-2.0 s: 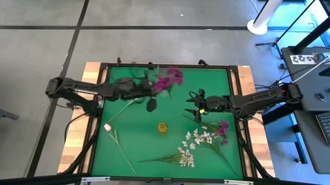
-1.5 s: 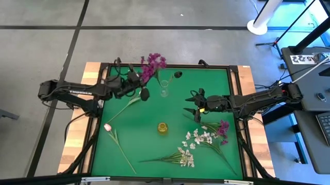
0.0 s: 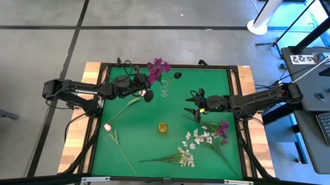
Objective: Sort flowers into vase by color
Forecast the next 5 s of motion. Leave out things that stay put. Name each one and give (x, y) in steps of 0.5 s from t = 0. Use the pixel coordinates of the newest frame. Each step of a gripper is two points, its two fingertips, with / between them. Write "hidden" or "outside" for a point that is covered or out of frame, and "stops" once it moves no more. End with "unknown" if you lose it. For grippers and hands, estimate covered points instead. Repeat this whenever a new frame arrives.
purple flower bunch: (158, 73) (161, 76) (163, 77) (165, 76) (166, 74) stops
robot's left gripper: (159, 77)/(159, 77) (162, 77)/(163, 78) (154, 77)/(157, 82) (135, 93)/(138, 98) (126, 102)/(129, 107) (129, 103)/(130, 105) (127, 103)/(128, 105) (126, 105)/(128, 106) (126, 105)/(128, 107) (126, 106)/(127, 107) (129, 106)/(129, 106)

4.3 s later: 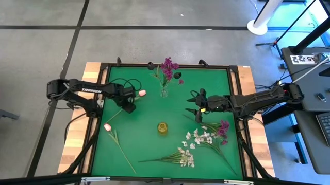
pink tulip: (128, 105) (130, 104) (138, 111) (152, 125) (151, 118) (155, 115) (160, 114) (162, 114) (163, 113) stops
robot's left gripper: (124, 106)/(126, 108) (129, 106)/(130, 106) (136, 113)/(136, 113) (149, 128)/(149, 128) (154, 126)/(154, 126) (158, 119)/(158, 119) (162, 120)/(162, 120) (164, 117)/(163, 119) (164, 117)/(163, 122) (163, 117)/(162, 123) (159, 116)/(159, 123)

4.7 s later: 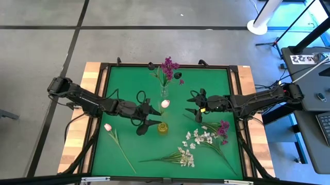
robot's left gripper: (162, 116)/(161, 122) (154, 116)/(154, 123) (143, 132)/(142, 139) (139, 146)/(138, 153) (133, 146)/(132, 153) (114, 146)/(118, 151) (112, 140)/(117, 145) (113, 140)/(118, 143) (114, 141)/(120, 143) (113, 147)/(119, 148) (114, 144)/(120, 144)

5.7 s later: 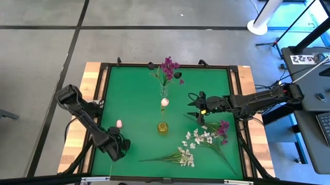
pink tulip: (115, 144) (129, 139) (144, 128) (148, 119) (165, 126) (169, 118) (159, 122) (151, 119) (145, 113) (149, 110) (154, 110)
robot's left gripper: (116, 143)/(117, 143) (130, 139)/(130, 139) (145, 131)/(145, 131) (151, 120)/(151, 120) (167, 128)/(167, 128) (170, 118)/(170, 118) (161, 126)/(161, 126) (154, 122)/(154, 122) (153, 115)/(153, 115) (154, 114)/(154, 114) (158, 112)/(158, 113)

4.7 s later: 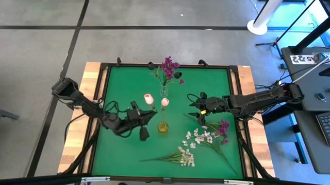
pink tulip: (153, 108) (154, 110) (154, 113) (153, 115) stops
robot's left gripper: (157, 112)/(157, 112) (158, 112)/(158, 114) (158, 112)/(159, 116) (157, 112)/(159, 118) (150, 116)/(153, 122) (148, 128)/(150, 136) (165, 146)/(165, 154) (170, 154)/(170, 162) (171, 154)/(171, 161) (169, 156)/(169, 162) (167, 154)/(167, 160)
robot's right gripper: (188, 114)/(189, 106) (188, 114)/(189, 106) (188, 114)/(189, 106) (188, 114)/(189, 106) (188, 114)/(189, 106) (188, 114)/(189, 106) (189, 114)/(190, 106) (191, 116)/(191, 109) (196, 116)/(195, 108) (199, 123)/(197, 114) (199, 123)/(197, 114)

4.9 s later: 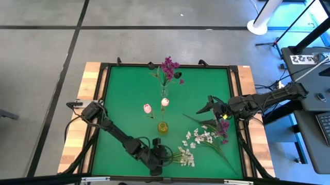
white flower bunch: (174, 158) (177, 159) (179, 159) (171, 157) (158, 151) (158, 147) (166, 147) (172, 130) (174, 126) (176, 121) (179, 119)
robot's left gripper: (167, 154)/(167, 160) (167, 154)/(167, 160) (173, 159)/(173, 160) (165, 157)/(165, 157) (150, 152)/(150, 153) (155, 156)/(155, 156) (163, 149)/(163, 149) (172, 132)/(172, 132) (172, 130)/(172, 131) (175, 125)/(175, 126) (175, 124)/(175, 124)
robot's right gripper: (199, 123)/(197, 114) (199, 123)/(197, 114) (199, 123)/(197, 114) (199, 123)/(197, 114) (199, 122)/(196, 113) (199, 122)/(196, 113) (197, 123)/(195, 114) (195, 124)/(193, 116) (198, 131)/(192, 122) (188, 133)/(183, 123) (183, 126)/(180, 116)

